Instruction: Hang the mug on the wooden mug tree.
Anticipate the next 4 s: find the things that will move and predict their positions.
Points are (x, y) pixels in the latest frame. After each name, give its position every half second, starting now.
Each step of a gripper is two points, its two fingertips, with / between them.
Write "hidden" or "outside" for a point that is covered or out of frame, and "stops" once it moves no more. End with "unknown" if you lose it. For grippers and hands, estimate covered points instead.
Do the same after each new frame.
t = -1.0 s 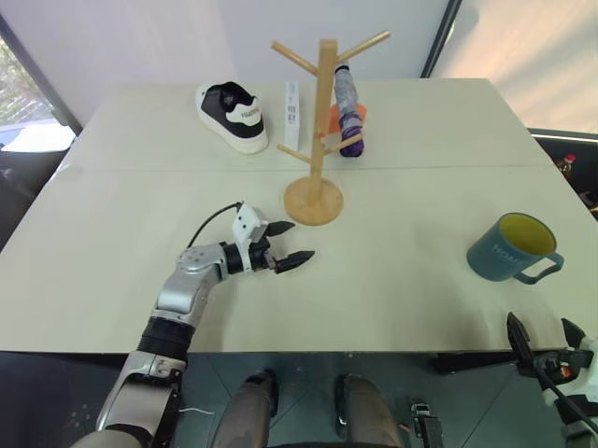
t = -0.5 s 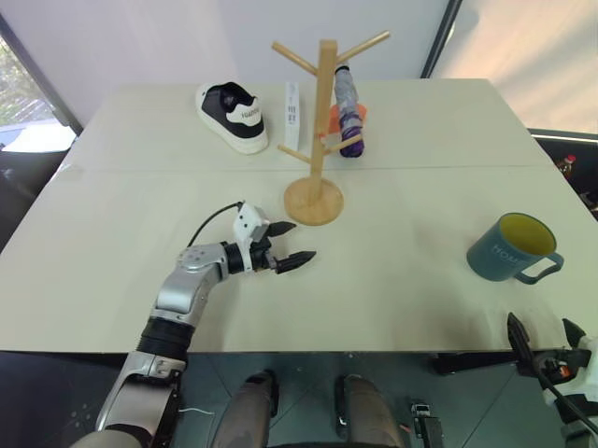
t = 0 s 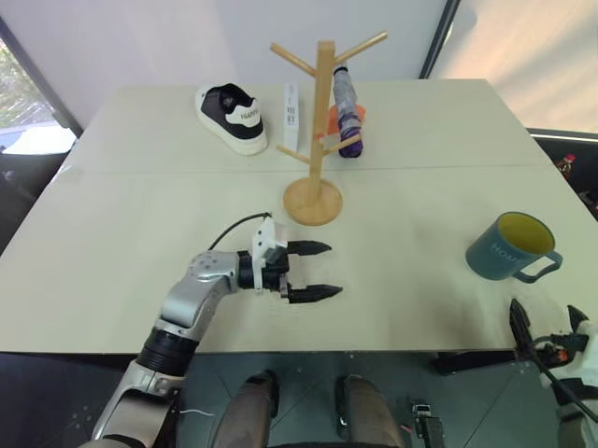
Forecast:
teal mug with yellow interior: (513, 247) (513, 247) (511, 250) (483, 243) (402, 207) (325, 172) (301, 165) (297, 170) (295, 169)
left gripper: (332, 248)/(343, 288) (341, 253)/(350, 298) (338, 250)/(349, 294) (319, 238)/(333, 278) (272, 207)/(292, 239) (235, 183)/(261, 209) (231, 181)/(259, 206) (234, 175)/(261, 203) (234, 175)/(261, 203)
right gripper: (514, 299)/(569, 305) (520, 274)/(577, 284) (528, 268)/(565, 272) (513, 248)/(523, 244) (430, 192)/(436, 186) (348, 144)/(353, 139) (325, 139)/(330, 133) (318, 151)/(323, 144) (313, 154)/(319, 147)

